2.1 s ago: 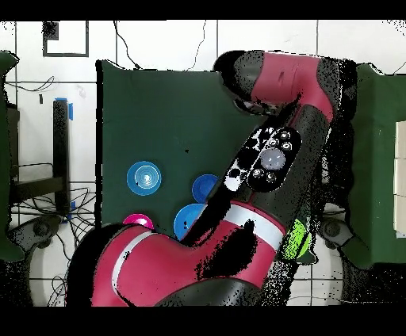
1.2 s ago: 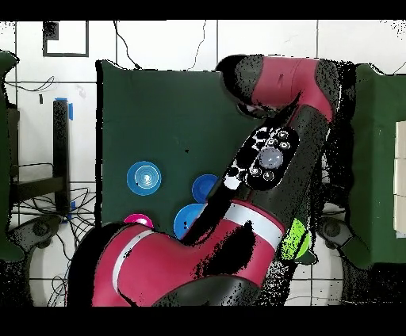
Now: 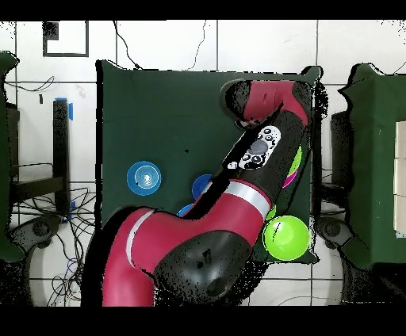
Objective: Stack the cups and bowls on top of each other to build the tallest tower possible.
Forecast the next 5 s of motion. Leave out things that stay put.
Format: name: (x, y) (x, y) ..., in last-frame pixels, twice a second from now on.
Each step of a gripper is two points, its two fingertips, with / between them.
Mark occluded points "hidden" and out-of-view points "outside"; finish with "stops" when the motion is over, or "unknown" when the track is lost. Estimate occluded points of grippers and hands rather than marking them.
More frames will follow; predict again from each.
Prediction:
green bowl: (277, 154) (271, 160) hidden hidden hidden (271, 161) (271, 161) hidden hidden hidden (271, 161)
robot gripper: (254, 143)/(262, 145) (252, 148)/(259, 150) (249, 146)/(265, 152) (252, 145)/(267, 150) (255, 141)/(270, 146) (253, 134)/(268, 141) (246, 129)/(261, 136) (237, 125)/(252, 133) (226, 122)/(241, 130) (209, 119)/(225, 126) (194, 116)/(209, 123)

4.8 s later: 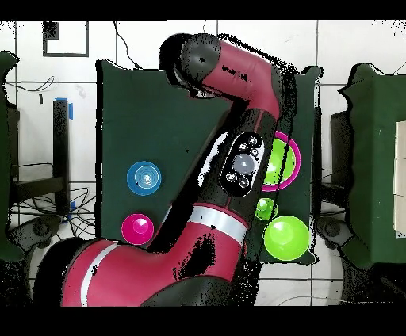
robot gripper: (199, 117)/(214, 124) (188, 115)/(203, 122) (186, 114)/(201, 121) (193, 113)/(208, 120) (205, 114)/(220, 121) (211, 116)/(227, 123) (206, 116)/(221, 123) (189, 117)/(204, 123) (168, 118)/(183, 125) (156, 117)/(172, 123) (152, 113)/(167, 119)

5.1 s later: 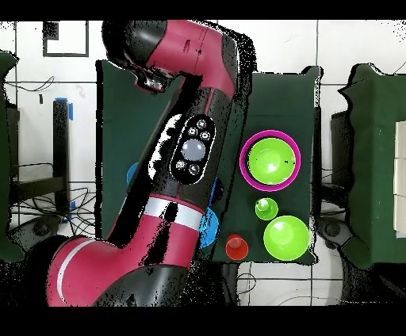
robot gripper: (151, 112)/(166, 118) (149, 113)/(164, 120) (145, 119)/(160, 125) (147, 125)/(162, 131) (149, 129)/(164, 135) (151, 132)/(166, 139) (153, 137)/(169, 143) (154, 140)/(169, 146) (152, 140)/(167, 146) (145, 136)/(160, 141) (134, 129)/(149, 135)

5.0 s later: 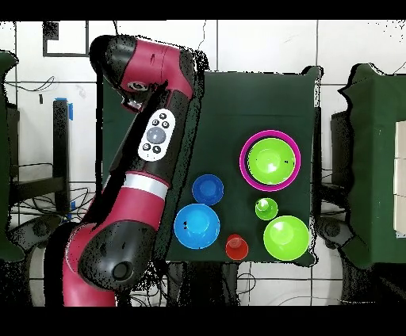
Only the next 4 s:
robot gripper: (134, 129)/(149, 135) (131, 128)/(146, 134) (129, 130)/(144, 136) (133, 134)/(149, 140) (140, 135)/(156, 142) (147, 136)/(162, 143) stops

